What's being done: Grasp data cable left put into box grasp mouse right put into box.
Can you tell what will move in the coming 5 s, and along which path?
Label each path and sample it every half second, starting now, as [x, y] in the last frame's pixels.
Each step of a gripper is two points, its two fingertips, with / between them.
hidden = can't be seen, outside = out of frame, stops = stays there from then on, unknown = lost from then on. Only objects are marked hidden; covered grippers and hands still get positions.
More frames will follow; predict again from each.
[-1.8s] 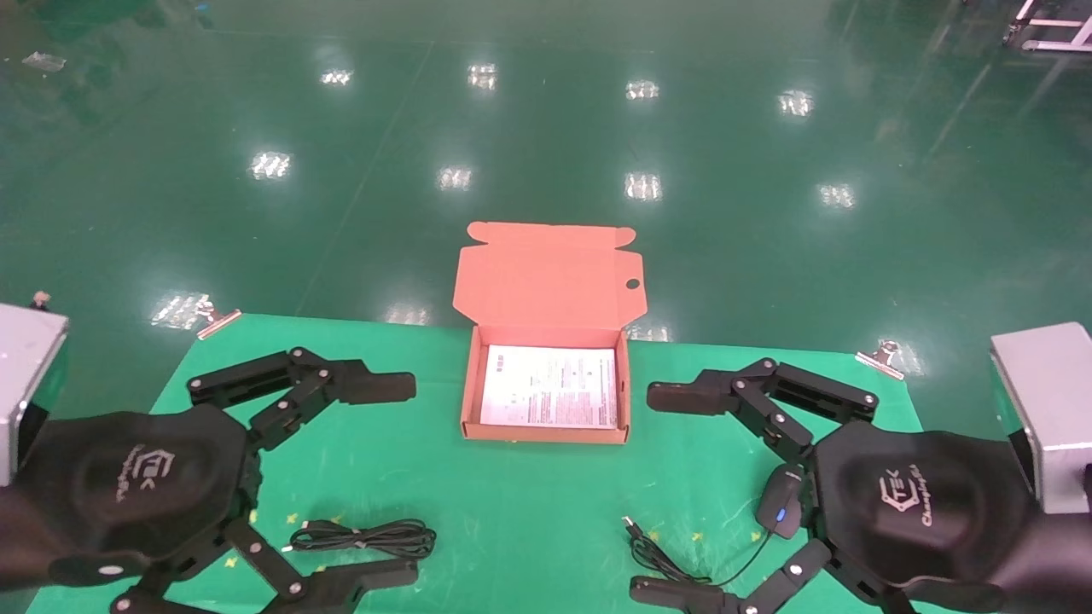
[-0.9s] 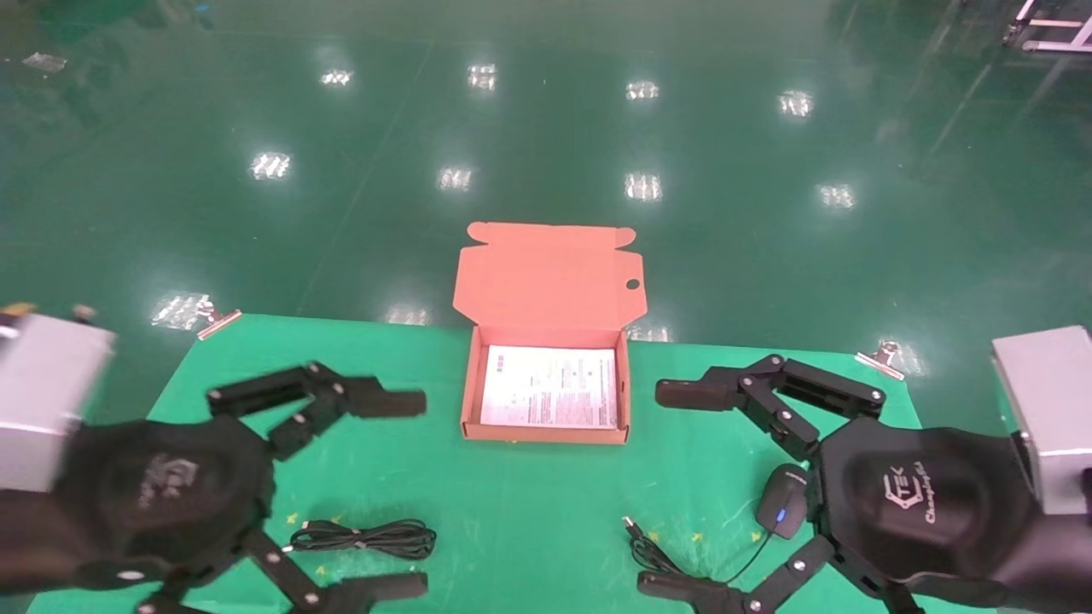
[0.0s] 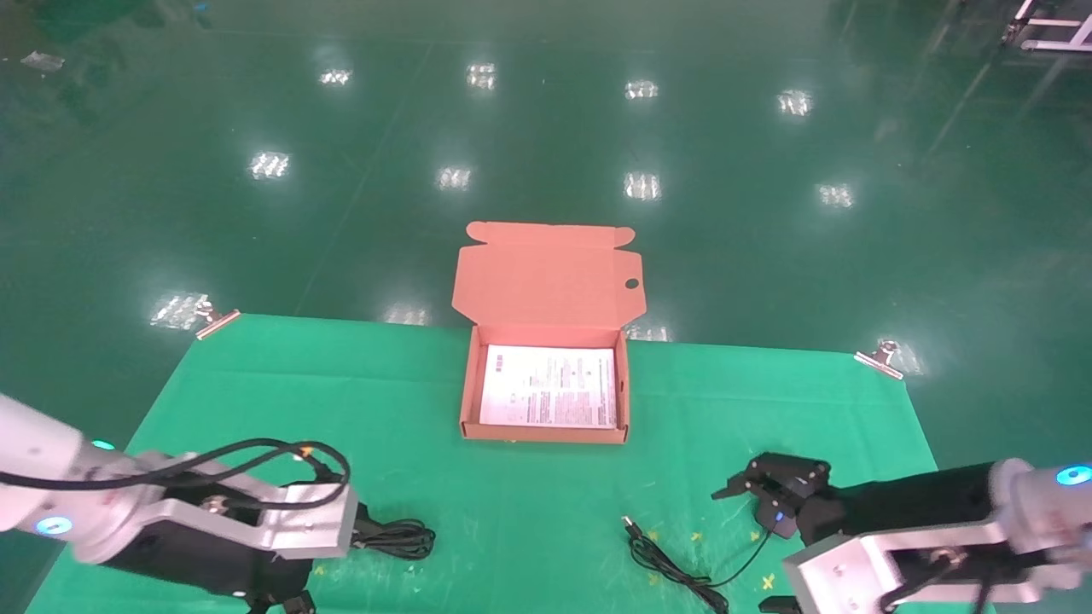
coiled black data cable: [362, 537] [362, 537] [362, 537] [362, 537] [362, 537] [362, 537] [362, 534] [358, 529] [350, 502] [337, 382] [375, 239]
black wired mouse: [783, 500] [783, 500] [783, 500] [783, 500] [783, 500] [783, 500] [783, 500] [787, 495] [789, 478] [741, 394] [604, 266]
robot's left gripper: outside/[371, 549] [333, 599]/[349, 524] [351, 582]/[354, 513] [349, 573]/[345, 509] [348, 568]/[343, 506] [349, 564]/[343, 506] [351, 557]/[346, 515] [352, 545]/[350, 528] [337, 523]/[337, 515] [324, 398]/[324, 390] [356, 273]/[355, 264]
robot's right gripper: [760, 601]/[724, 514] [766, 593]/[736, 517] [732, 602]/[722, 526] [698, 599]/[699, 528] [689, 609]/[692, 540] [689, 607]/[693, 542] [686, 598]/[689, 551] [685, 583]/[686, 565] [706, 525]/[707, 519] [711, 332]/[714, 327] [621, 182]/[624, 176]

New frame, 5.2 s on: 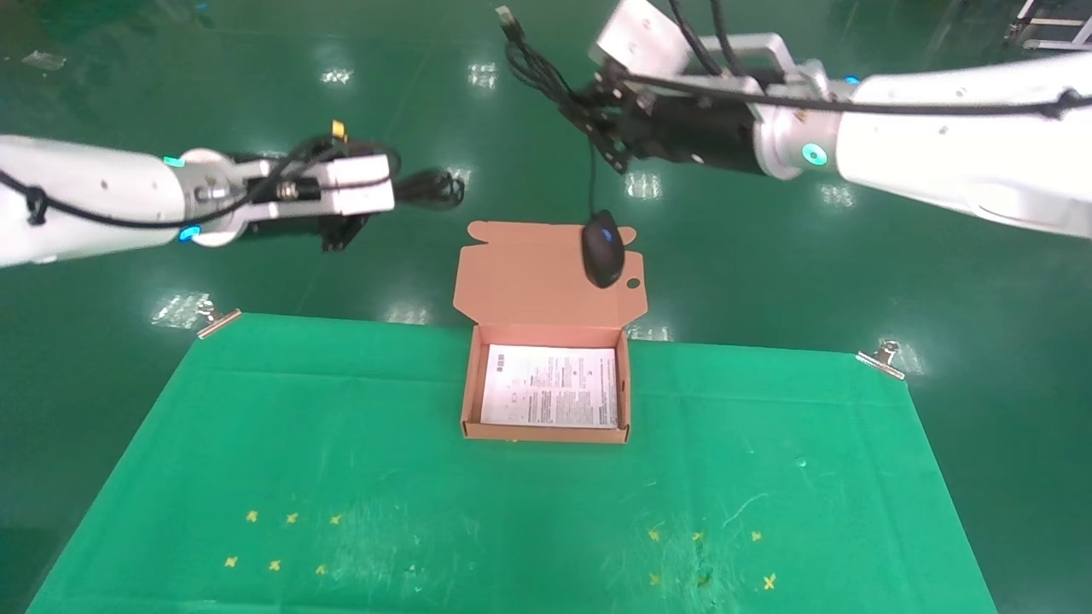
coiled black data cable: [387, 194] [399, 175] [362, 199] [314, 235] [315, 235] [316, 235] [316, 236] [341, 245] [439, 285] [503, 329] [554, 365]
black wired mouse: [602, 249] [557, 233] [537, 291] [524, 367] [514, 390] [512, 399] [516, 400] [525, 405] stops
robot's left gripper: [367, 234]/[366, 225] [384, 187]/[383, 179] [352, 225]/[351, 217] [301, 252]/[300, 244] [297, 255]/[295, 247] [297, 255]/[295, 247] [297, 255]/[295, 247] [326, 263]/[324, 255] [431, 291]/[430, 284] [505, 328]/[505, 321] [536, 367]/[536, 360]
robot's right gripper: [585, 141]/[589, 134] [539, 106]/[543, 99] [535, 166]/[539, 160] [507, 259]/[510, 253] [505, 315]/[508, 310] [544, 346]/[545, 341] [537, 349]/[539, 343] [550, 349]/[554, 333] [661, 303]/[678, 264] [764, 285]/[799, 226] [788, 285]/[829, 221]

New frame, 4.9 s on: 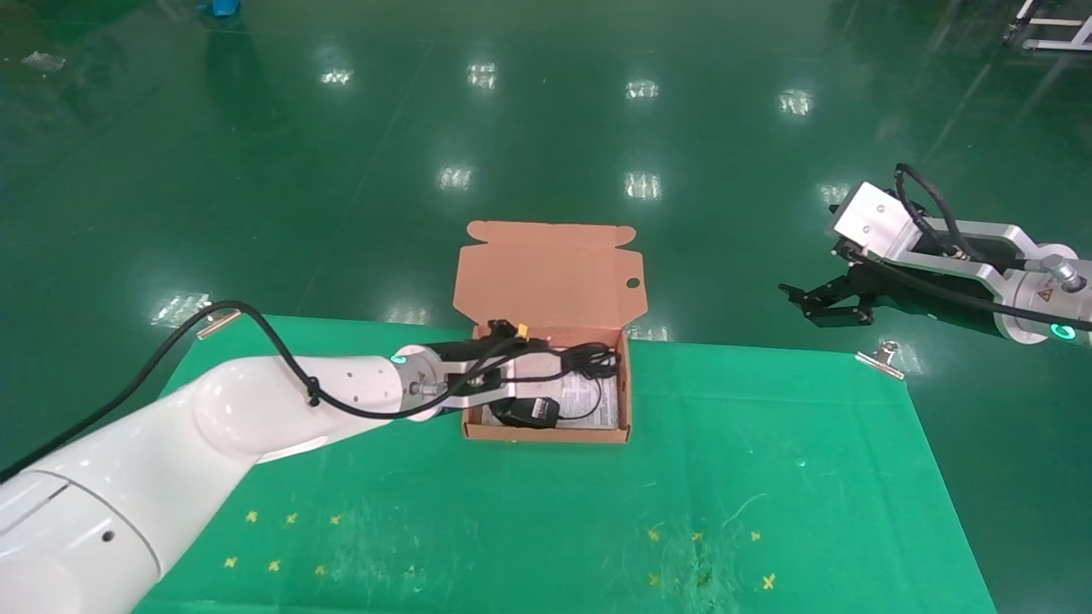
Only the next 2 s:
robot's left gripper: [535, 363]/[535, 355] [534, 371]/[534, 360] [511, 283]/[506, 253] [481, 225]/[458, 169] [492, 281]/[459, 217]
robot's right gripper: [787, 285]/[828, 221] [788, 285]/[829, 221] [810, 227]/[857, 157] [791, 234]/[837, 163] [727, 314]/[766, 247]

